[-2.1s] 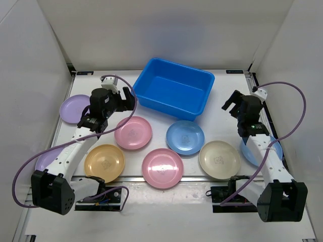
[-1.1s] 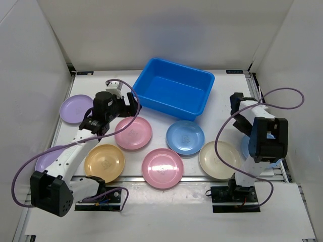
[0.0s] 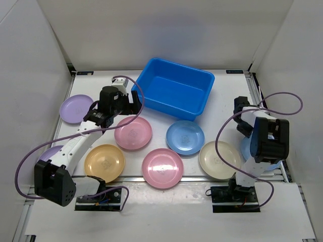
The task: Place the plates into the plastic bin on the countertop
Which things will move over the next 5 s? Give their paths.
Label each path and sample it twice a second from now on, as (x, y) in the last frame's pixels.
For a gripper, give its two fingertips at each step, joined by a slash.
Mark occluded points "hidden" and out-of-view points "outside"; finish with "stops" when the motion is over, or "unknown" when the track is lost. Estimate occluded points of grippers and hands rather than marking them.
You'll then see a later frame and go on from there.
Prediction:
blue plastic bin: (173, 89) (173, 89) (173, 89) (175, 87) (178, 85) stops
blue plate: (261, 152) (230, 109) (192, 69) (184, 78) (182, 85) (189, 87) stops
purple plate: (77, 109) (77, 109) (77, 109) (77, 109) (77, 109) (77, 109) (77, 109) (78, 108) (82, 102) (99, 82) (140, 52)
robot's left gripper: (127, 105)/(142, 106) (126, 105)/(141, 106) (110, 110)/(125, 104) (98, 113)/(111, 104) (95, 116)/(107, 105) (88, 123)/(97, 110) (76, 125)/(83, 111) (75, 125)/(79, 113) (76, 116)/(77, 116) (82, 100)/(82, 100) (134, 43)/(134, 43)
robot's right gripper: (249, 136)/(249, 136) (230, 94)/(230, 94) (174, 76)/(174, 76) (171, 79)/(171, 79) (169, 92)/(169, 92) (175, 91)/(176, 90) (167, 86)/(182, 82) (198, 57)/(214, 60) (204, 74)/(220, 78) (209, 79)/(226, 85) (217, 88)/(234, 94)

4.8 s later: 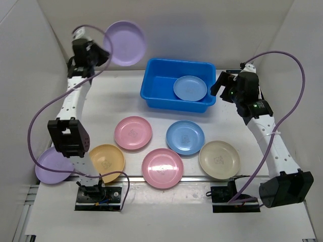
purple plate: (125, 43) (168, 67) (191, 81) (190, 83) (191, 88) stops
blue plate: (185, 138) (185, 138) (185, 138) (185, 138) (185, 138) (185, 138) (184, 136) (182, 133) (184, 107) (185, 71) (191, 80)
robot's left gripper: (108, 54)/(108, 54) (164, 68)/(165, 68) (175, 83)/(175, 83) (174, 85)/(176, 84) (169, 82)/(182, 80) (144, 82)/(160, 83) (117, 118)/(132, 114) (106, 125)/(122, 119) (103, 127)/(117, 121) stops
robot's right gripper: (212, 87)/(229, 93) (224, 92)/(241, 100) (226, 100)/(242, 109) (224, 102)/(239, 110) (218, 106)/(234, 112) (198, 128)/(211, 130) (197, 131)/(202, 131) (197, 130)/(197, 130) (201, 105)/(201, 105) (203, 70)/(203, 70) (208, 80)/(208, 80)

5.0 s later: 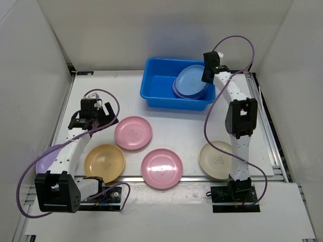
pink plate: (133, 133) (133, 133) (133, 133) (134, 132) (137, 129) (130, 111) (146, 78) (176, 71) (187, 81) (191, 84) (191, 84)
robot's left gripper: (102, 126)/(117, 120) (104, 129)/(118, 123) (108, 129)/(122, 124) (109, 132)/(122, 127) (118, 132)/(119, 132) (113, 119)/(114, 118) (117, 73)/(118, 73) (160, 69)/(161, 69) (171, 81)/(172, 81) (169, 79)/(182, 77) (156, 77)/(172, 77)
robot's right gripper: (208, 81)/(208, 81) (206, 79)/(212, 80) (198, 73)/(214, 76) (203, 81)/(219, 85) (206, 90)/(221, 96) (211, 90)/(226, 96) (217, 92)/(232, 100) (226, 100)/(242, 109) (226, 104)/(242, 114) (225, 108)/(242, 117) (212, 118)/(229, 124)

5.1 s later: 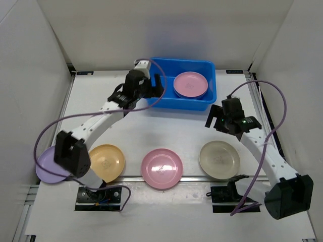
cream plate: (220, 160) (220, 160) (224, 158) (226, 151) (217, 115) (207, 78) (192, 73) (193, 77) (191, 82) stops
pink plate: (162, 168) (162, 168) (162, 168) (162, 168) (162, 168) (162, 168) (162, 168) (162, 168) (162, 168) (162, 168) (163, 162)
robot's left gripper: (147, 88)/(163, 88) (125, 116)/(142, 114) (121, 119)/(138, 117) (119, 118)/(136, 116) (117, 110)/(134, 107) (119, 116)/(136, 114) (128, 134)/(143, 134) (131, 145)/(146, 146) (133, 151)/(148, 152) (134, 161)/(147, 162) (147, 159)/(147, 159)
robot's right gripper: (207, 124)/(224, 129) (201, 133)/(218, 137) (203, 145)/(214, 148) (210, 145)/(211, 145) (205, 117)/(205, 117) (186, 72)/(186, 72) (176, 78)/(176, 78) (176, 82)/(177, 82) (167, 84)/(181, 79) (189, 72)/(206, 72) (201, 90)/(219, 93)

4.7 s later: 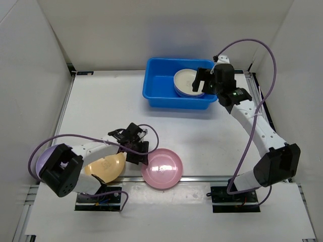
pink plate: (162, 168) (164, 156) (180, 110) (181, 83) (185, 79) (191, 80) stops
yellow plate: (104, 163) (104, 163) (104, 163) (104, 163) (104, 163) (104, 163) (104, 163) (104, 163) (104, 163) (107, 163) (133, 118)
robot's left gripper: (139, 163)/(148, 164) (147, 152)/(147, 152) (159, 107)/(159, 107) (163, 81)/(164, 81) (168, 81)/(168, 81) (173, 80)/(179, 77) (166, 80)/(179, 77) (105, 103)/(121, 94) (82, 139)/(97, 126) (77, 142)/(93, 129) (79, 138)/(94, 124)
robot's right gripper: (193, 84)/(211, 85) (209, 92)/(227, 97) (231, 102)/(247, 114) (234, 107)/(251, 119) (235, 109)/(251, 121) (233, 110)/(250, 122) (220, 105)/(239, 113) (161, 129)/(174, 122) (120, 151)/(127, 143) (117, 149)/(117, 149) (132, 120)/(132, 120)

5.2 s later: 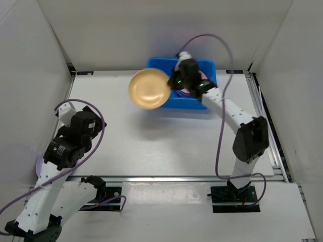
yellow plate: (150, 89) (194, 69) (191, 79) stops
purple plate: (56, 164) (56, 164) (56, 164) (56, 164) (56, 164) (56, 164) (56, 164) (55, 163) (54, 159) (79, 132) (106, 105)
robot's left gripper: (84, 132)/(99, 119) (95, 121)/(110, 110) (90, 126)/(101, 114) (83, 145)/(91, 130) (83, 162)/(84, 145) (84, 171)/(77, 156) (79, 172)/(69, 160) (73, 172)/(67, 164) (70, 171)/(69, 170) (82, 150)/(82, 148) (97, 113)/(98, 112)
robot's right gripper: (166, 84)/(166, 84) (210, 71)/(210, 71) (208, 78)/(211, 79) (199, 73)/(213, 79) (205, 59)/(219, 65) (221, 63)/(234, 71) (228, 63)/(241, 71) (232, 63)/(245, 72) (238, 63)/(250, 73) (236, 63)/(247, 74) (229, 67)/(241, 75)

